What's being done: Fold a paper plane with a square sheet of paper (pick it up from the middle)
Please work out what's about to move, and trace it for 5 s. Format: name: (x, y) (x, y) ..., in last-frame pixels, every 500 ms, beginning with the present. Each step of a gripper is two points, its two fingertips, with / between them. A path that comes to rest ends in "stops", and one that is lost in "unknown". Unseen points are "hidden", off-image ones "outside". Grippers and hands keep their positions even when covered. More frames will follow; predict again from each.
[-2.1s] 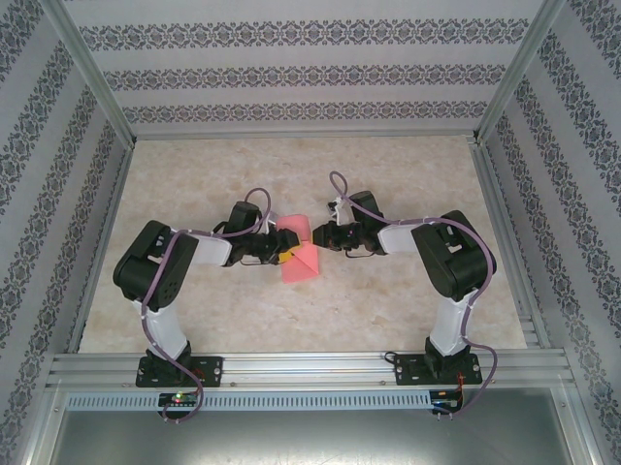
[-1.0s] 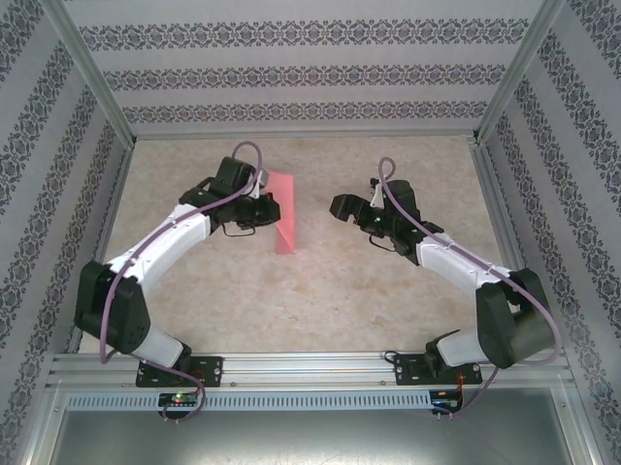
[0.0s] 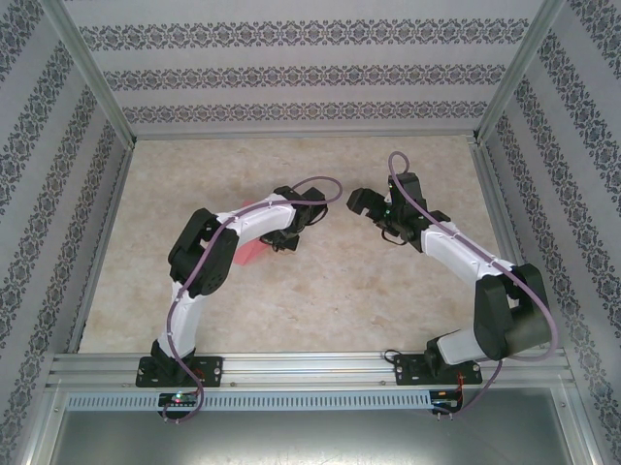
pink paper sheet: (252, 232) (263, 238) (270, 241) (275, 241) (275, 241) (277, 241) (288, 240) (291, 242) (293, 244) stops
robot's left gripper: (267, 241)/(272, 243) (283, 248)/(299, 251) (291, 250)/(303, 249) (291, 250)/(296, 250) (247, 246)/(276, 235) (248, 255)/(277, 243) (269, 252)/(293, 238) (287, 240)/(305, 226) (273, 228)/(294, 215) (234, 242)/(257, 223) (236, 243)/(259, 224)
robot's right gripper: (353, 201)/(379, 217) (349, 208)/(373, 225) (323, 225)/(333, 233) (306, 241)/(307, 242) (307, 243)/(308, 244) (307, 243)/(308, 244) (307, 243)/(309, 244) (319, 230)/(321, 232) (315, 218)/(317, 219) (282, 248)/(285, 249) (289, 254)/(293, 253)

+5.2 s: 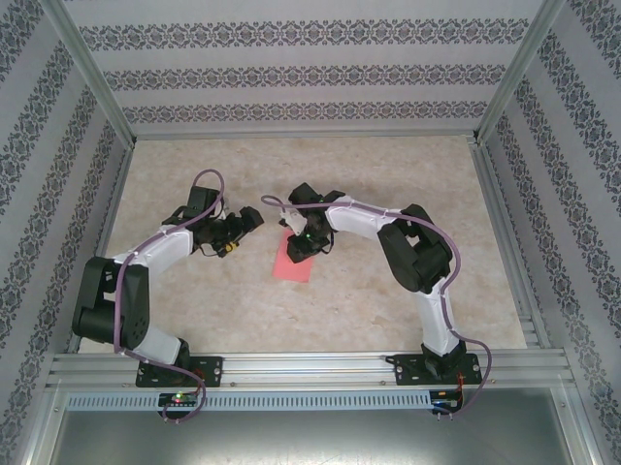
pink paper sheet: (295, 247) (295, 247) (295, 247) (296, 248) (287, 249) (274, 251) (274, 251) (274, 251) (278, 249) (286, 247) (287, 249)
robot's left gripper: (239, 243)/(261, 224) (265, 251)/(278, 241) (279, 264)/(286, 259) (293, 241)/(299, 238) (287, 244)/(291, 242) (267, 248)/(271, 246) (267, 248)/(271, 246) (267, 248)/(271, 246) (268, 249)/(274, 245) (282, 243)/(287, 239) (280, 247)/(285, 245)
robot's right gripper: (295, 260)/(299, 258) (306, 232)/(316, 231) (315, 231)/(323, 233) (320, 240)/(327, 242) (309, 240)/(317, 243) (297, 260)/(305, 264) (288, 269)/(294, 273) (282, 271)/(288, 274) (289, 274)/(289, 274) (307, 272)/(307, 272) (304, 270)/(307, 272)

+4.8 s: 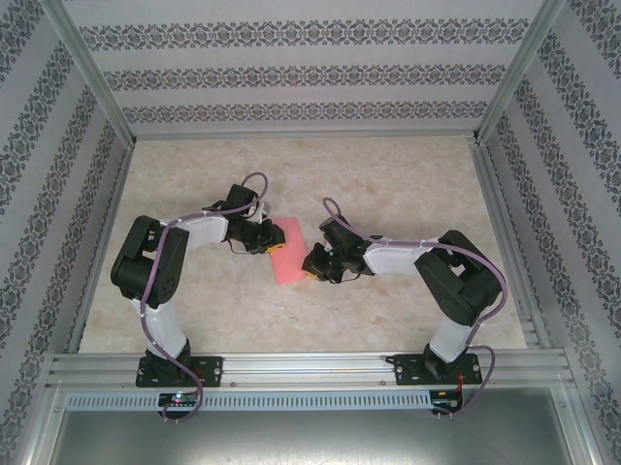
robot's left gripper: (281, 246)/(285, 243) (278, 250)/(283, 248) (278, 250)/(283, 248) (276, 244)/(281, 242) (276, 242)/(278, 241) (275, 243)/(277, 242) (275, 243)/(277, 242) (275, 243)/(277, 242) (275, 243)/(278, 242) (254, 235)/(262, 230) (257, 242)/(263, 237)
robot's right gripper: (305, 270)/(307, 272) (304, 269)/(308, 273) (303, 267)/(303, 267) (287, 261)/(287, 261) (283, 258)/(283, 258) (280, 257)/(280, 257) (279, 258)/(279, 258) (278, 258)/(278, 258) (277, 257)/(278, 258) (272, 254)/(278, 258) (277, 257)/(278, 258)

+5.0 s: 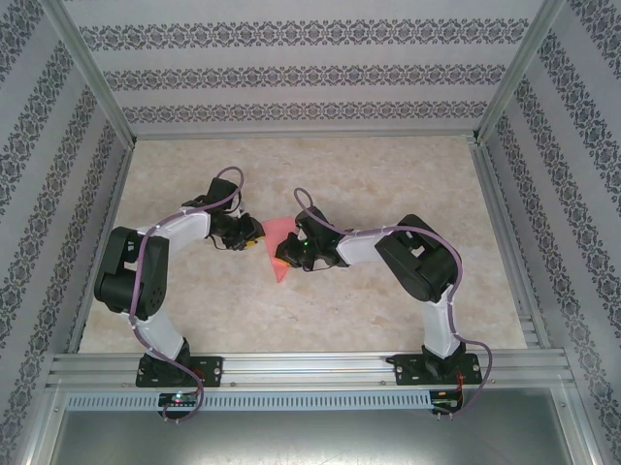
robot's left gripper: (257, 242)/(263, 237) (274, 247)/(274, 247) (274, 254)/(274, 254) (272, 257)/(273, 257) (272, 257)/(272, 257) (272, 257)/(273, 256) (274, 252)/(274, 252) stops
robot's right gripper: (277, 257)/(278, 258) (279, 259)/(279, 259) (279, 258)/(279, 258) (279, 257)/(279, 257) (288, 254)/(288, 254) (290, 256)/(290, 256) (290, 254)/(290, 254) (312, 245)/(312, 245) (291, 240)/(291, 240) (303, 243)/(303, 243) (306, 238)/(306, 238)

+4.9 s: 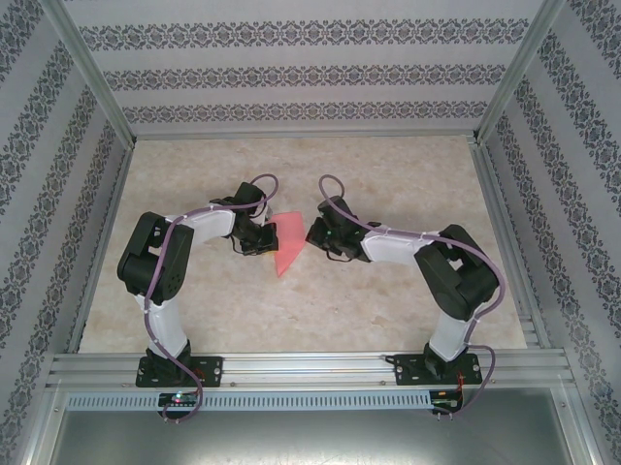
pink paper sheet: (287, 239) (287, 239) (287, 239) (287, 239) (287, 239) (288, 240) (293, 241) (300, 239) (305, 238) stops
robot's left gripper: (275, 251)/(275, 251) (275, 251)/(276, 250) (281, 247)/(283, 245) (291, 264)/(291, 263) (288, 266)/(289, 266) (277, 279)/(278, 279) (280, 266)/(281, 266) (288, 264)/(288, 264) stops
robot's right gripper: (313, 236)/(313, 236) (296, 245)/(296, 245) (297, 246)/(297, 246) (296, 246)/(296, 246) (296, 246)/(296, 246) (297, 246)/(297, 246) (307, 247)/(307, 247) (312, 248)/(312, 248) (315, 248)/(315, 248) (298, 255)/(298, 255) (304, 255)/(304, 255)

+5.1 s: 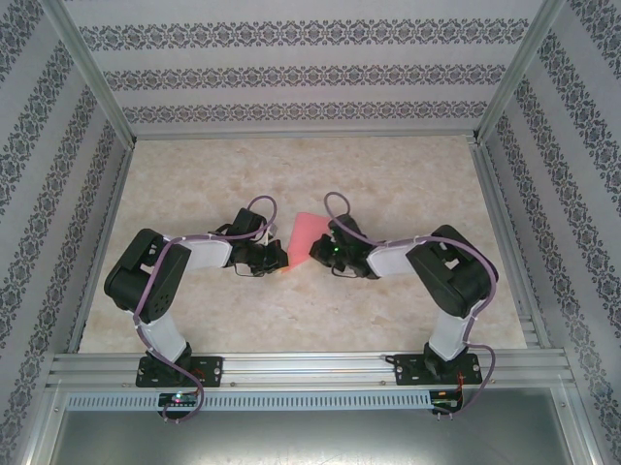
robot's left gripper: (288, 266)/(288, 266) (287, 266)/(291, 265) (290, 243)/(298, 240) stops
robot's right gripper: (314, 252)/(314, 252) (339, 235)/(341, 236) (326, 234)/(337, 244) (315, 242)/(326, 252) (313, 243)/(323, 252) (311, 243)/(320, 251) (320, 241)/(330, 251) (314, 239)/(324, 249) (312, 242)/(322, 251) (307, 239)/(315, 247) (310, 243)/(310, 244)

